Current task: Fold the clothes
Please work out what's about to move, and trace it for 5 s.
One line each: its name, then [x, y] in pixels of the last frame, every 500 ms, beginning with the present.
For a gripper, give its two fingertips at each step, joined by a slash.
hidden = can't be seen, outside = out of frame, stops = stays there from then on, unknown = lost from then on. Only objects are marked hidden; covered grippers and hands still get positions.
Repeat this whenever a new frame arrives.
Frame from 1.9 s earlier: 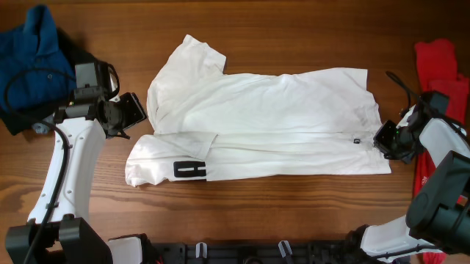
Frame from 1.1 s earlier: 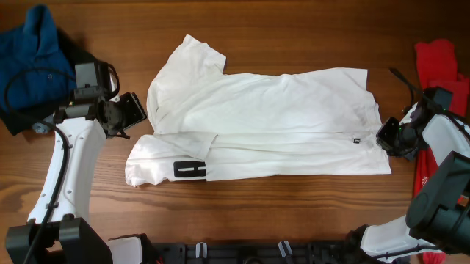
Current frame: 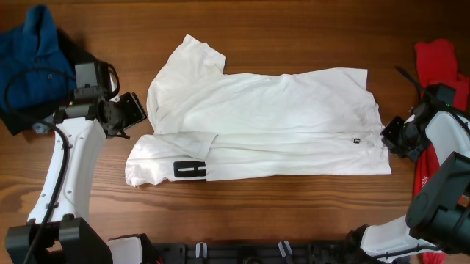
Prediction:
robot's right gripper: [385, 144]/[391, 149] [383, 142]/[391, 149] [379, 142]/[387, 149] [380, 143]/[386, 148] [380, 142]/[386, 147] [379, 144]/[384, 148] [380, 144]/[383, 147] stops

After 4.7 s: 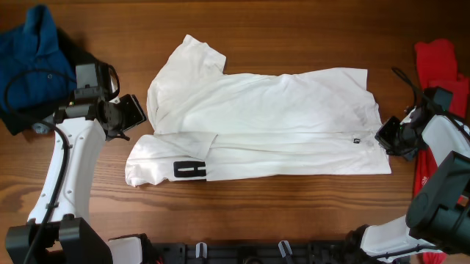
robot's left gripper: [118, 123]/[138, 112] [117, 123]/[137, 112] [117, 123]/[137, 112] [117, 123]/[137, 112] [125, 116]/[141, 108] [184, 142]/[194, 140] [194, 151]/[205, 150] [194, 151]/[206, 149] [194, 151]/[206, 149] [195, 151]/[207, 149] [191, 150]/[203, 149]
robot's right gripper: [382, 144]/[382, 144] [383, 143]/[384, 143] [388, 132]/[388, 133] [386, 127]/[388, 129] [342, 137]/[346, 139] [295, 143]/[303, 142] [278, 150]/[287, 148] [276, 155]/[285, 154] [278, 151]/[287, 150] [296, 137]/[305, 139] [312, 133]/[321, 134]

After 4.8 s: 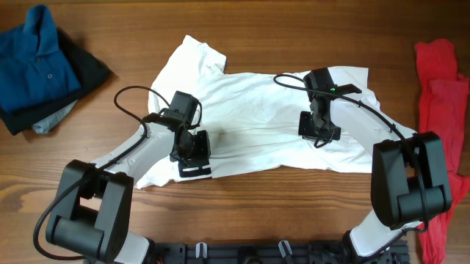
robot's left gripper: [194, 151]/[205, 149] [184, 150]/[196, 149] [177, 149]/[187, 148] [148, 87]/[179, 81] [139, 68]/[164, 59] [150, 82]/[163, 77] [159, 84]/[159, 84] [147, 82]/[147, 82] stops
robot's right gripper: [309, 136]/[318, 137] [318, 120]/[329, 122] [328, 114]/[341, 116] [333, 108]/[357, 114] [329, 111]/[354, 117] [328, 111]/[353, 117] [333, 101]/[361, 111] [355, 78]/[379, 89] [349, 70]/[372, 79] [351, 70]/[373, 77] [353, 66]/[366, 70]

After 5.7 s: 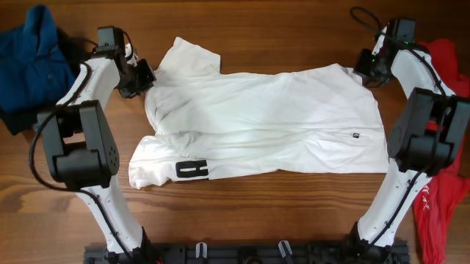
white T-shirt with black print: [252, 122] [253, 123] [254, 123] [254, 123] [254, 123] [254, 123] [254, 123] [254, 130] [254, 136] [254, 144] [253, 148]
robot's left gripper: [147, 81]/[147, 81] [144, 72]/[144, 72] [141, 74]/[141, 74] [141, 74]/[141, 74] [141, 74]/[141, 74] [141, 74]/[141, 74] [141, 75]/[141, 75] [143, 85]/[143, 85] [134, 100]/[134, 100] [134, 123]/[134, 123] [138, 148]/[138, 148]
robot's right gripper: [361, 71]/[362, 71] [385, 76]/[385, 76] [364, 63]/[388, 70] [355, 62]/[376, 71] [349, 62]/[362, 67] [354, 67]/[354, 67] [362, 77]/[362, 77] [383, 88]/[383, 88] [393, 110]/[393, 110] [404, 121]/[405, 121] [397, 136]/[397, 136]

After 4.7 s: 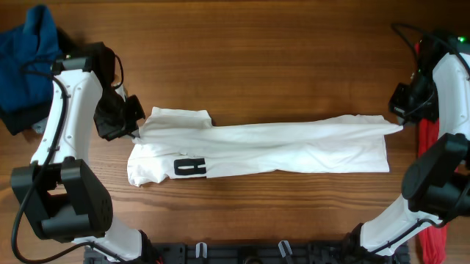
robot's left gripper: [136, 136]/[136, 136] [138, 156]/[138, 156] [130, 159]/[142, 154] [130, 150]/[142, 145] [157, 129]/[163, 127] [154, 121]/[169, 115] [140, 120]/[156, 110] [150, 114]/[150, 114] [154, 105]/[154, 105] [143, 114]/[156, 107] [157, 119]/[157, 119]
robot's right gripper: [402, 125]/[402, 125] [397, 136]/[397, 136] [392, 136]/[409, 142] [390, 133]/[411, 141] stops

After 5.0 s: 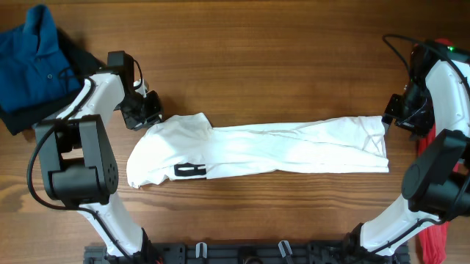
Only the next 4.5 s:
white T-shirt with black print: [254, 148] [255, 149] [256, 150] [256, 150] [256, 149] [255, 149] [254, 148] [244, 144] [229, 139] [228, 139]
robot's left gripper: [157, 119]/[157, 119] [154, 114]/[154, 114] [150, 132]/[150, 132] [137, 134]/[142, 132] [127, 133]/[132, 131] [152, 125]/[152, 124] [164, 145]/[165, 144] [148, 134]/[149, 133] [133, 132]/[140, 126] [133, 134]/[141, 127]
robot's right gripper: [388, 131]/[409, 139] [388, 131]/[409, 139] [388, 131]/[409, 139] [388, 131]/[409, 139] [388, 131]/[409, 139] [388, 131]/[409, 139] [388, 132]/[410, 140] [361, 137]/[385, 146] [333, 139]/[358, 151] [331, 143]/[342, 149]

